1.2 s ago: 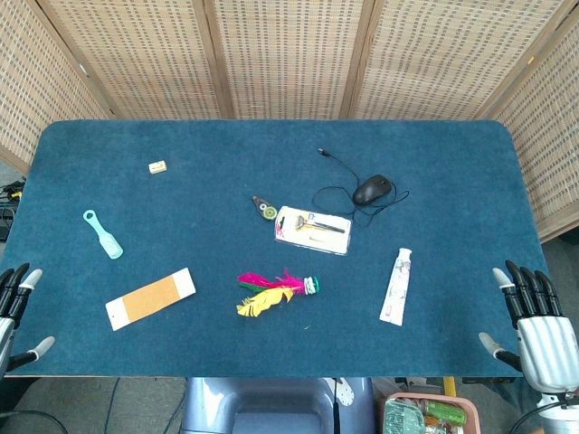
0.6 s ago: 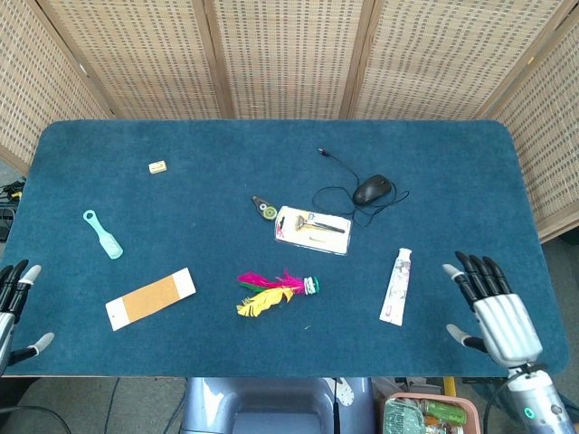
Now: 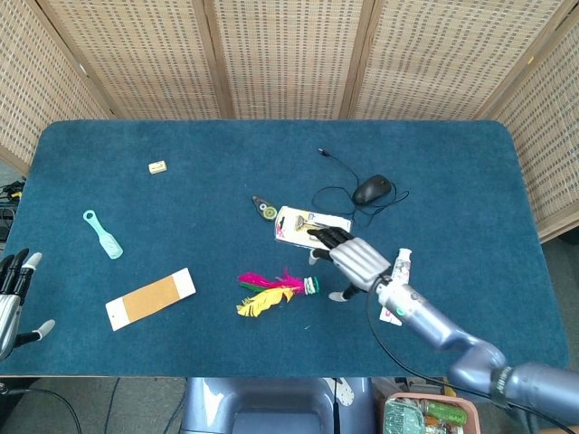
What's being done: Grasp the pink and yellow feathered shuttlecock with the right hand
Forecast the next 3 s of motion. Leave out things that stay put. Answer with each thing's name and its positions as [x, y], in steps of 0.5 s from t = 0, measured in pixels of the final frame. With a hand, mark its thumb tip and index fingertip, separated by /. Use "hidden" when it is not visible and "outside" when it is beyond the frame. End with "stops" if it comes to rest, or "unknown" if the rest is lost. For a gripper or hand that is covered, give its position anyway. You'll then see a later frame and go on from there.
pink and yellow feathered shuttlecock: [275, 291] [275, 292] [273, 294] [271, 296] [263, 295] [269, 287] [294, 277]
right robot hand: [330, 296]/[311, 263] [288, 288]/[273, 267] [281, 294]/[268, 280] [276, 296]/[266, 284] [268, 295]/[264, 286] [274, 287]/[273, 275] [299, 280]/[297, 267]

